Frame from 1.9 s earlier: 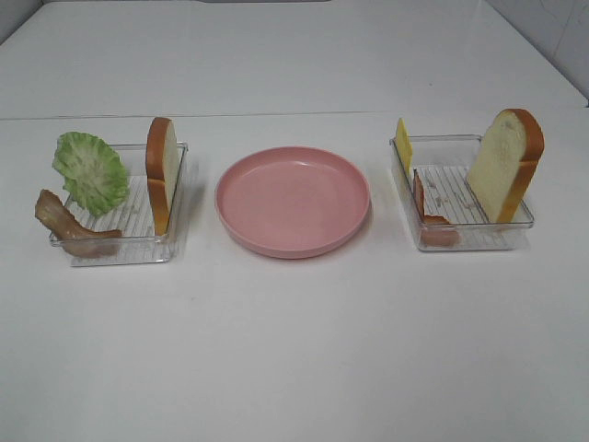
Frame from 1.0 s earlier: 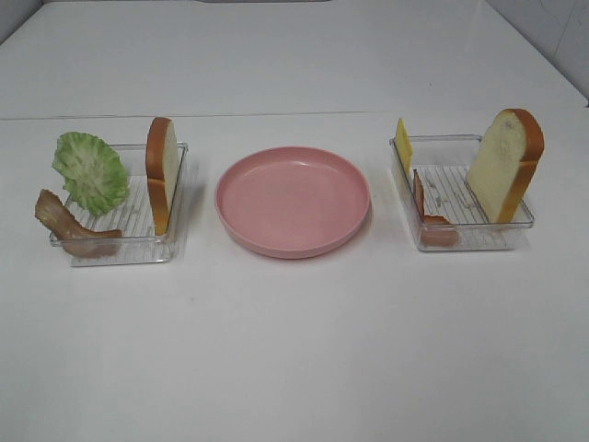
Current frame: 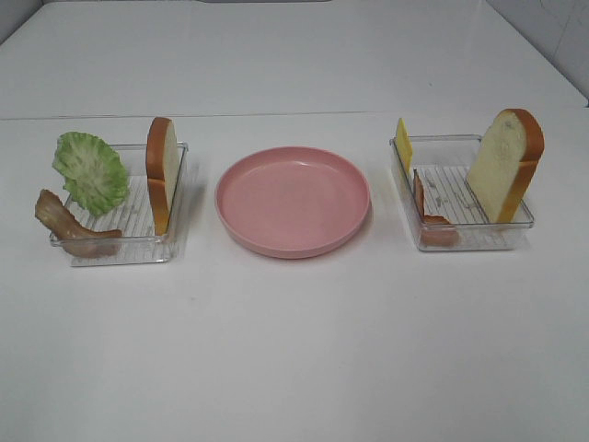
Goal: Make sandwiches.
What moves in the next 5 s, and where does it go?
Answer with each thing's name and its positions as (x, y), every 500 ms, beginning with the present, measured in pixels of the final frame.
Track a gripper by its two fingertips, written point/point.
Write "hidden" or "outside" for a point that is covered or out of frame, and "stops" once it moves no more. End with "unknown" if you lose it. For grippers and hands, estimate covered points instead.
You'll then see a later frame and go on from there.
white bread slice: (162, 175) (162, 175) (162, 175) (162, 175) (162, 175) (162, 175) (160, 176) (158, 163) (186, 105) (241, 96) (306, 162)
left gripper: outside outside outside outside (110, 131)/(180, 133) (118, 146)/(182, 148) (138, 153)/(171, 157) (141, 135)/(164, 139) (159, 78)/(182, 76) (207, 74)/(228, 67) (272, 145)/(289, 138)

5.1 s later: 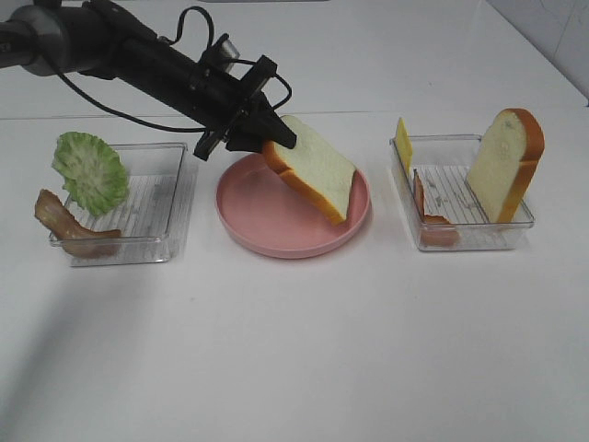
white bread slice: (309, 168) (311, 174) (303, 184) (292, 198) (288, 203) stops
left gripper: (276, 152)/(294, 145) (279, 156)/(298, 149) (261, 168)/(306, 142) (238, 163)/(288, 156) (198, 119)/(253, 120) (109, 53)/(171, 51) (45, 79)/(108, 75) (35, 135)/(96, 131) (44, 164)/(93, 161) (63, 167)/(81, 167) (70, 166)/(79, 167)

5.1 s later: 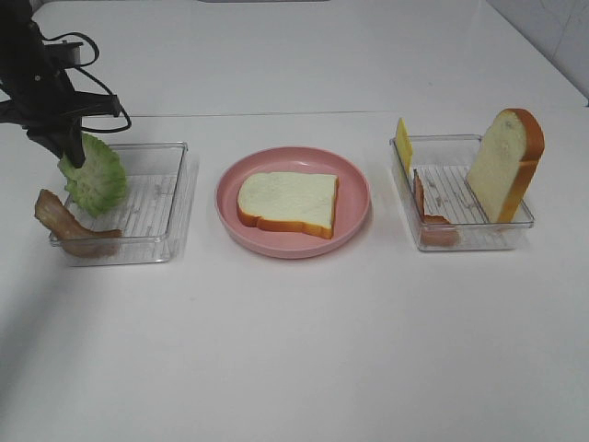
green lettuce leaf: (93, 174) (126, 129) (216, 94) (304, 112) (320, 164) (296, 184) (286, 191) stops
left gripper: (71, 166)/(79, 167) (111, 122)/(119, 122) (204, 89)/(211, 88) (293, 109)/(300, 107) (308, 160)/(316, 158) (271, 176)/(288, 174) (242, 166)/(290, 161) (205, 120)/(261, 121) (156, 66)/(217, 75) (27, 63)/(94, 66) (0, 124)/(12, 123)

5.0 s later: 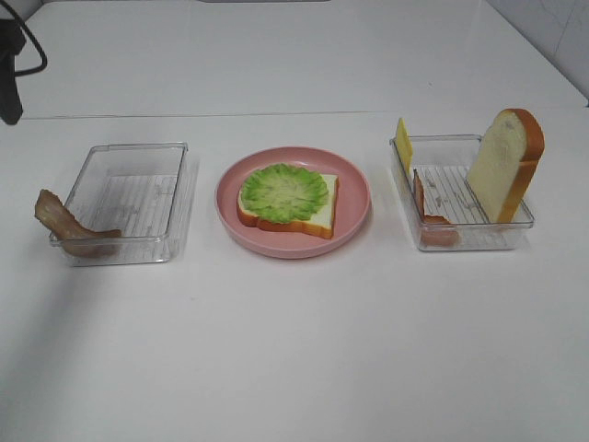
brown bacon strip: (73, 229) (73, 229) (73, 229) (73, 229) (73, 229) (75, 230) (76, 229) (80, 215) (87, 185) (129, 109) (185, 72)
left gripper: (0, 124)/(12, 123) (6, 158)/(35, 156) (11, 193)/(58, 188) (20, 215)/(73, 209) (36, 215)/(73, 210) (51, 214)/(69, 211) (56, 212)/(64, 209) (58, 197)/(66, 195) (64, 169)/(73, 168) (109, 91)/(116, 88) (170, 49)/(177, 43)

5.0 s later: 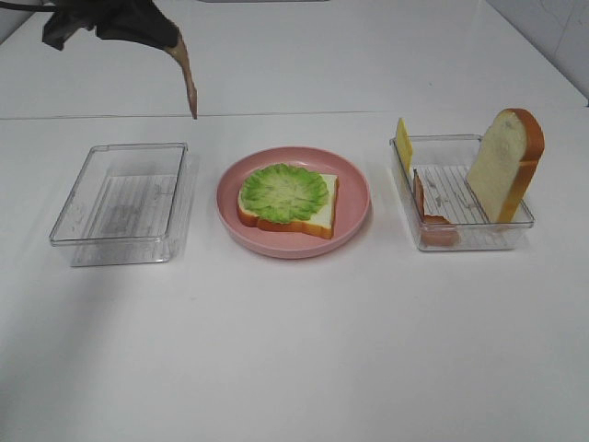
brown bacon strip: (185, 72) (308, 121) (331, 183) (308, 177) (296, 178) (300, 187) (306, 195) stops
left gripper: (170, 49)/(177, 43) (299, 98)/(305, 91) (323, 168)/(329, 162) (279, 167)/(287, 162) (257, 173)/(265, 168) (241, 181)/(268, 170) (198, 146)/(251, 136) (125, 74)/(191, 74) outside outside outside

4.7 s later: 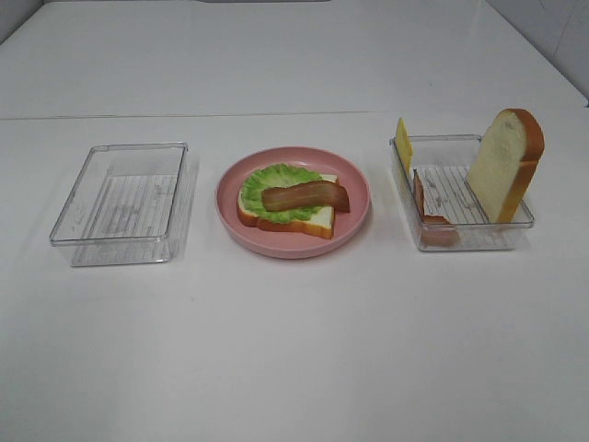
right gripper: outside outside outside outside (506, 102)/(578, 122) (451, 122)/(521, 131) (405, 147)/(468, 152) (393, 175)/(446, 179) (393, 185)/(433, 187) (399, 189)/(432, 190) (405, 195)/(428, 196)

